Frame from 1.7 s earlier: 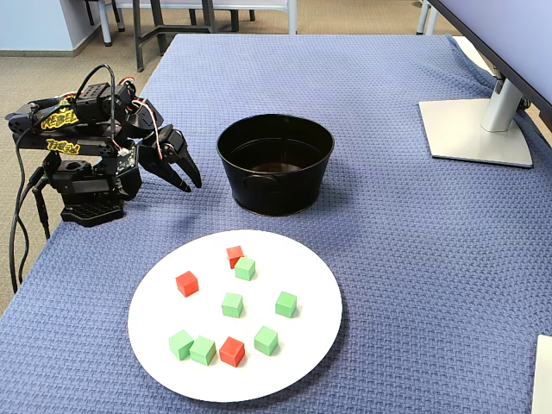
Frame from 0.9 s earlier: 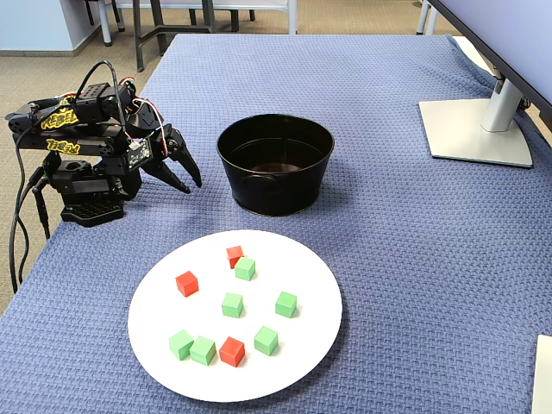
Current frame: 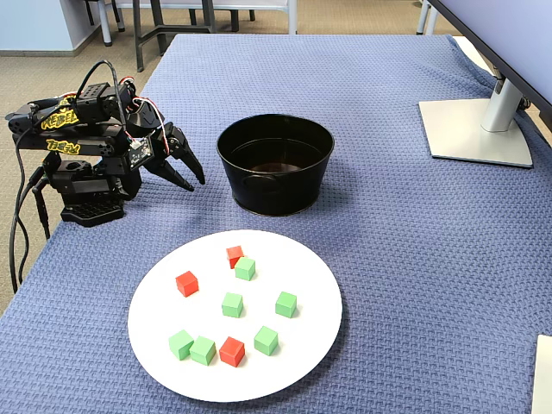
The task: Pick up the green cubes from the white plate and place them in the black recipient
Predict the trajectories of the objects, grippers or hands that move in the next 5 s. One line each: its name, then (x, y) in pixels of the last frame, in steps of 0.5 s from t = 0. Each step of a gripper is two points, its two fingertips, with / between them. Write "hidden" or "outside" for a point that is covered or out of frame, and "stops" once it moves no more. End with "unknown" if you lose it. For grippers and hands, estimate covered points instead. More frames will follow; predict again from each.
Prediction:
gripper: (196, 191)/(196, 191) (191, 193)/(191, 193) (191, 192)/(191, 192) (192, 191)/(192, 191) (198, 189)/(198, 189) (195, 173)/(202, 168) (194, 245)/(207, 238) (199, 265)/(218, 256) (208, 270)/(227, 263) (217, 295)/(233, 293) (216, 308)/(232, 309)

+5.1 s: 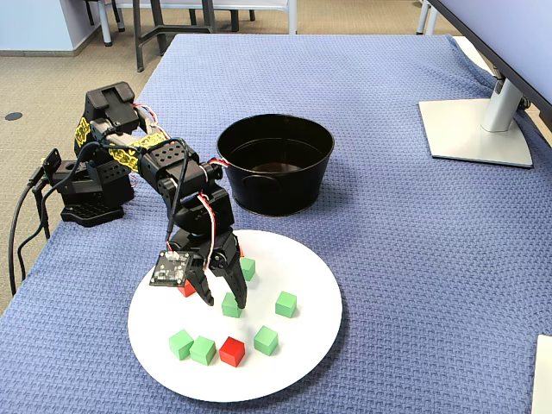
green cube: (232, 304) (225, 305) (236, 232) (246, 158) hidden hidden hidden hidden hidden hidden hidden
gripper: (217, 310)/(232, 311) (217, 315)/(228, 315) (222, 308)/(225, 309) (237, 170)/(240, 169) (269, 123)/(273, 120) (266, 144)/(280, 136) (248, 233)/(267, 228) (232, 264)/(257, 263) (228, 269)/(252, 272) (225, 277)/(246, 281) (231, 275)/(252, 279)

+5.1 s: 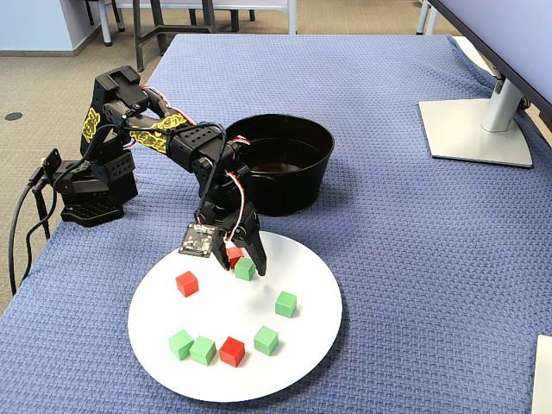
green cube: (245, 268) (245, 268) (241, 269) (241, 269) (241, 269) (240, 269) (232, 248) (253, 179) (281, 128) hidden hidden
gripper: (234, 275)/(254, 278) (236, 274)/(252, 276) (237, 273)/(245, 274) (237, 274)/(250, 275) (239, 273)/(249, 274) (239, 273)/(242, 273) (232, 259)/(235, 259) (260, 188)/(263, 187) (275, 111)/(278, 109) (271, 125)/(294, 108) (230, 245)/(256, 228)

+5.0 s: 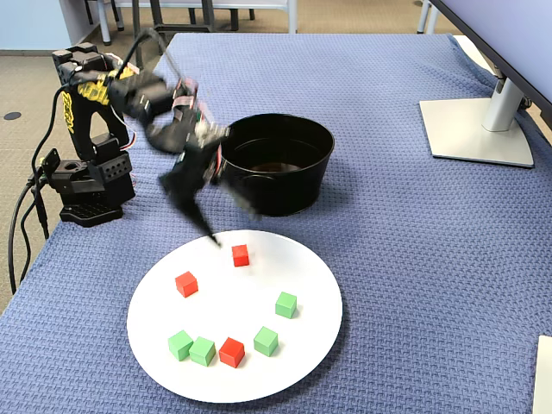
green cube: (181, 344) (181, 344) (181, 344) (181, 344) (181, 344) (180, 352) (199, 255) (249, 146) (266, 119) hidden hidden
green cube: (203, 350) (203, 350) (203, 350) (203, 350) (203, 350) (204, 353) (215, 354) stops
gripper: (230, 245)/(256, 228) (201, 300)/(226, 285) (168, 329)/(196, 315) (166, 353)/(193, 338) (169, 363)/(188, 352) (174, 366)/(178, 364) (197, 271)/(200, 269) (250, 156)/(252, 154) (268, 123)/(270, 122) (270, 137)/(285, 124) (246, 251)/(257, 243)

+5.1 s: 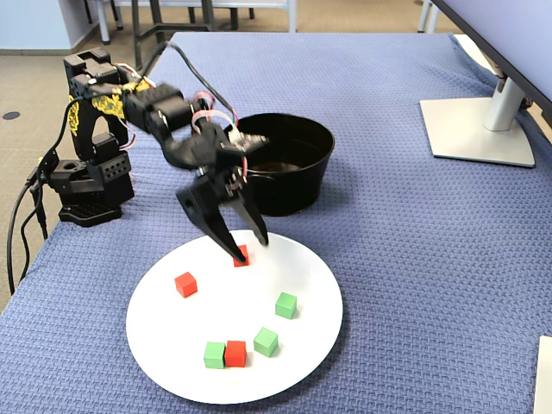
green cube: (285, 304) (285, 304) (285, 304) (285, 304) (285, 304) (285, 304) (285, 306) (282, 310) (278, 280) (266, 185) (266, 134)
gripper: (250, 263)/(261, 255) (266, 296)/(277, 287) (280, 292)/(295, 277) (286, 299)/(304, 280) (286, 304)/(304, 285) (283, 314)/(302, 295) (282, 326)/(300, 307) (285, 326)/(292, 319) (279, 317)/(281, 315) (274, 183)/(276, 181) (259, 110)/(261, 108)

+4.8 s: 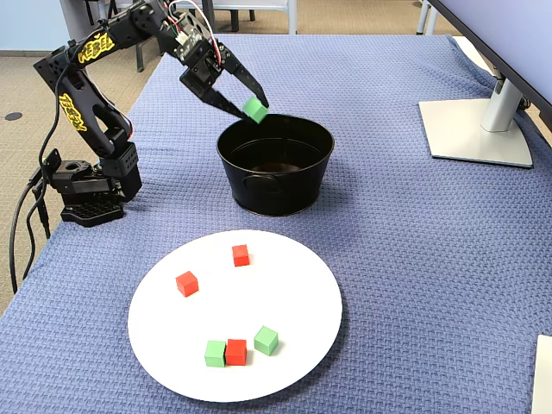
green cube: (255, 110) (281, 170) stops
green cube: (215, 354) (215, 354) (215, 354) (215, 354) (215, 354) (215, 354) (215, 354) (211, 354) (204, 354) stops
red cube: (236, 353) (236, 353) (236, 353) (236, 353) (236, 353) (236, 353) (236, 353) (231, 353) (223, 353) stops
gripper: (259, 119)/(261, 117) (261, 107)/(279, 86) (272, 161)/(292, 140) (268, 277)/(293, 259) (271, 321)/(296, 302) (261, 341)/(287, 323) (259, 352)/(284, 333) (256, 358)/(281, 339) (254, 364)/(279, 345) (259, 370)/(278, 355) (258, 368)/(264, 364)

